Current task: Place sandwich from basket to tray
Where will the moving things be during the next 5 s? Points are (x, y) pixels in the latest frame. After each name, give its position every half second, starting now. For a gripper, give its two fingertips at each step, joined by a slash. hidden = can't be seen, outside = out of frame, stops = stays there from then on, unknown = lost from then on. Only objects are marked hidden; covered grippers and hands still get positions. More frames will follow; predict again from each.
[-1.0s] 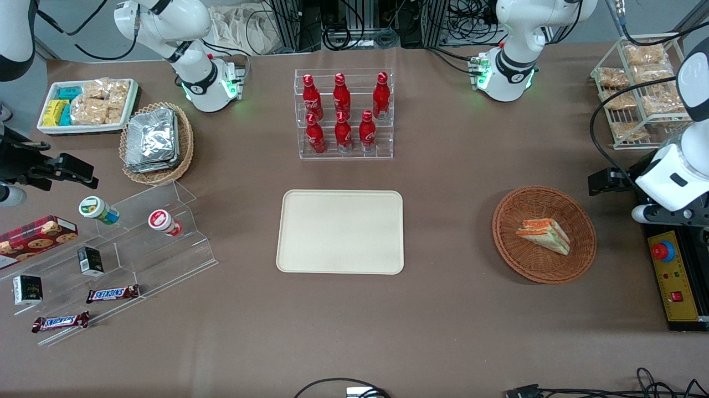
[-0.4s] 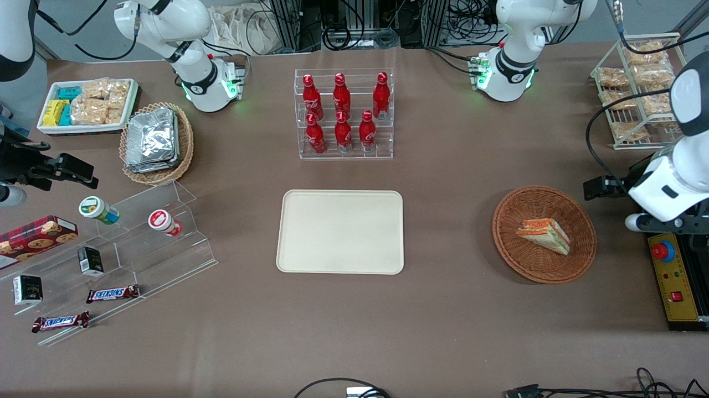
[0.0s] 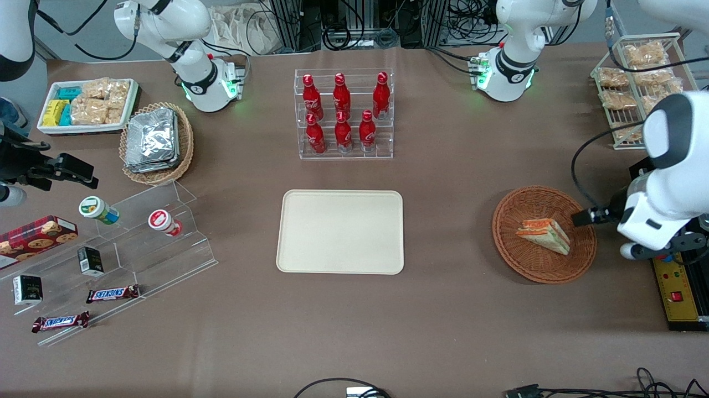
right gripper: (573, 214)/(576, 226) (555, 235)/(559, 249) (561, 225)/(559, 252) (552, 224)/(551, 250) (547, 224)/(546, 247) (548, 224)/(547, 244) (559, 224)/(560, 241) (513, 233)/(515, 248) (434, 247)/(435, 262) (413, 246)/(419, 257) (393, 246)/(402, 252)

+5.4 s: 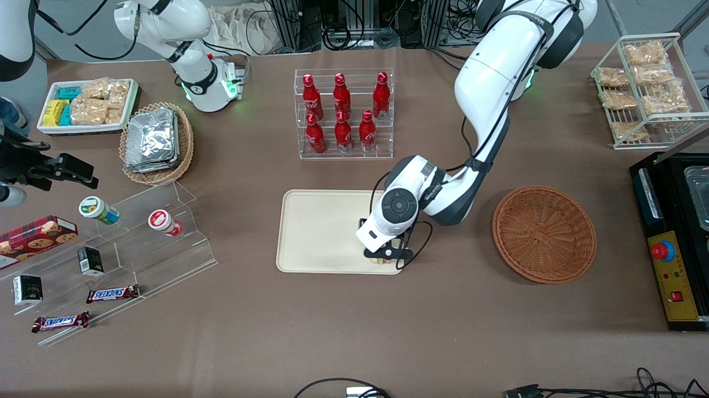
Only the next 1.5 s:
right gripper: (376, 245)/(389, 248) (421, 225)/(434, 230) (467, 204)/(479, 213) (511, 185)/(522, 196)

